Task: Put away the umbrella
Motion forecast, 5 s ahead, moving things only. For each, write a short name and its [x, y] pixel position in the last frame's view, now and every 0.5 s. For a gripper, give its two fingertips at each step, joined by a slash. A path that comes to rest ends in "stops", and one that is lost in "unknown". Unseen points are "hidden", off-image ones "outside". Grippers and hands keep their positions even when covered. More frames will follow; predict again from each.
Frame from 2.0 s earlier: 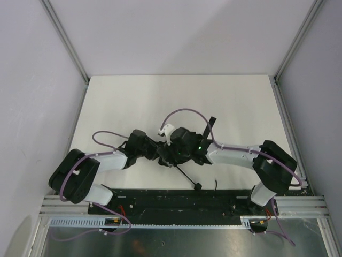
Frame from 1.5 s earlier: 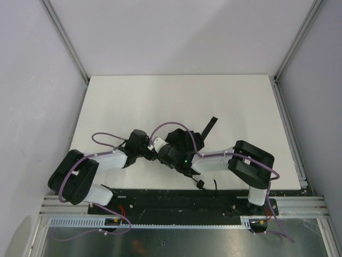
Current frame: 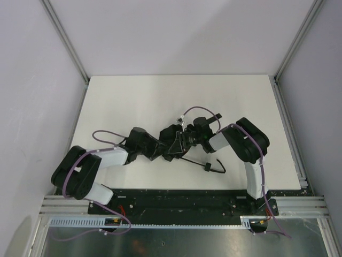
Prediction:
robot's left gripper: [161, 153]/[165, 145] [163, 150]/[164, 146] [162, 152]/[164, 148] [160, 151]/[162, 148] [148, 148]/[156, 134] [151, 157]/[159, 142] [158, 147]/[159, 146] [159, 151]/[159, 149] [157, 152]/[158, 150] [151, 153]/[160, 139] [151, 149]/[159, 134]
robot's right gripper: [168, 153]/[169, 153] [164, 155]/[170, 152] [163, 164]/[173, 151] [165, 155]/[168, 152] [162, 151]/[164, 150] [164, 154]/[165, 154] [163, 154]/[165, 154] [158, 160]/[168, 151] [162, 156]/[164, 153] [160, 150]/[162, 148] [163, 150]/[164, 151]

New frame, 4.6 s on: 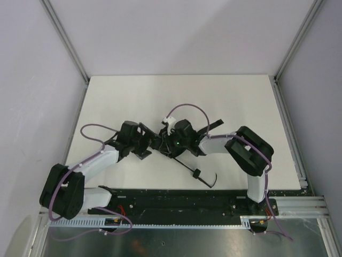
robot's left gripper: [151, 151]/[160, 137] [152, 150]/[160, 136] [159, 157]/[165, 142] [162, 152]/[165, 147] [160, 153]/[163, 148] [160, 155]/[163, 149] [156, 157]/[165, 142] [156, 153]/[164, 139] [159, 157]/[167, 142] [164, 149]/[165, 146] [164, 150]/[167, 146]
robot's right gripper: [160, 149]/[162, 148] [163, 151]/[164, 151] [163, 153]/[164, 154] [164, 153]/[166, 154] [159, 159]/[171, 150] [166, 160]/[169, 156] [166, 157]/[169, 153] [165, 157]/[167, 155] [165, 157]/[166, 157] [165, 156]/[167, 156] [165, 146]/[176, 139]

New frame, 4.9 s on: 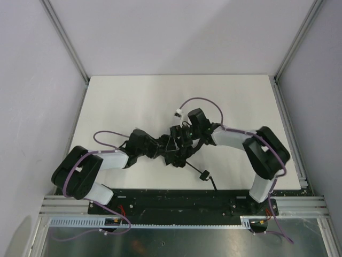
robot's left gripper: [164, 150]/[167, 146] [164, 151]/[167, 147] [164, 152]/[167, 147] [157, 155]/[164, 141] [156, 156]/[165, 142] [160, 152]/[167, 138] [165, 144]/[168, 140] stops
robot's right gripper: [166, 150]/[175, 146] [157, 159]/[169, 145] [166, 153]/[169, 151] [164, 148]/[164, 148] [166, 149]/[166, 149] [170, 146]/[170, 146] [171, 144]/[171, 144] [171, 140]/[175, 140] [167, 145]/[176, 138] [170, 151]/[179, 142] [170, 150]/[175, 145]

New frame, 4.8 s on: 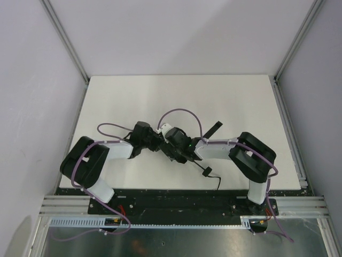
black folding umbrella: [180, 146] [179, 146] [178, 147] [178, 151] [178, 152] [176, 145] [178, 137] [179, 133] [180, 128] [180, 132] [175, 147]
robot's left gripper: [166, 144]/[168, 141] [161, 145]/[165, 139] [157, 151]/[165, 138] [164, 150]/[170, 140] [168, 147]/[171, 143] [167, 135]/[170, 132] [170, 124]/[172, 120] [171, 123]/[172, 119] [172, 118]/[172, 114] [172, 121]/[172, 117] [165, 141]/[166, 137]
robot's right gripper: [168, 154]/[178, 144] [167, 150]/[172, 145] [166, 152]/[170, 149] [168, 154]/[170, 152] [172, 152]/[178, 151] [199, 132]/[210, 137] [193, 139]/[201, 151] [190, 131]/[194, 145] [195, 140]/[197, 157] [191, 134]/[191, 134] [194, 113]/[194, 113]

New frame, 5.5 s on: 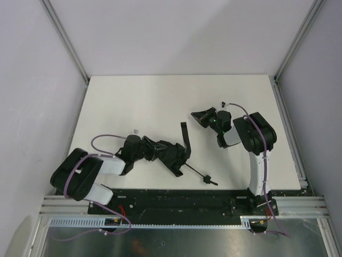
black folding umbrella: [175, 155] [176, 153] [176, 140] [176, 134] [176, 132] [176, 136] [176, 148] [177, 153] stops
robot's left gripper: [164, 150]/[166, 146] [166, 146]/[168, 142] [167, 132]/[167, 128] [169, 124]/[168, 121] [169, 125]/[168, 121] [168, 132]/[168, 128] [168, 146]/[169, 143] [168, 152]/[169, 147] [168, 154]/[170, 149] stops
robot's right gripper: [192, 113]/[192, 113] [192, 130]/[200, 135] [189, 143]/[194, 154] [192, 130]/[188, 145] [191, 121]/[191, 121] [173, 114]/[173, 114] [174, 129]/[174, 129] [180, 126]/[180, 127] [184, 116]/[190, 117] [171, 137]/[183, 127] [168, 165]/[175, 149]

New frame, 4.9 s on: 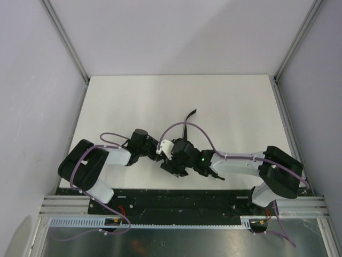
black folding umbrella: [178, 155] [178, 152] [177, 149] [174, 148] [173, 149] [175, 150] [176, 152] [177, 152] [177, 150] [177, 148] [177, 147]
robot's left gripper: [168, 154]/[171, 150] [168, 154]/[171, 149] [166, 152]/[170, 145] [152, 144]/[160, 131] [154, 151]/[160, 138] [160, 157]/[166, 142] [164, 152]/[168, 144] [166, 149]/[168, 144] [166, 149]/[169, 144] [168, 148]/[171, 144] [166, 147]/[168, 142]
robot's right gripper: [169, 168]/[176, 152] [170, 156]/[175, 148] [169, 154]/[173, 149] [164, 152]/[168, 148] [163, 152]/[166, 151] [165, 153]/[167, 153] [166, 153]/[168, 153] [167, 150]/[172, 150] [166, 144]/[177, 132] [166, 155]/[173, 144] [166, 151]/[174, 143]

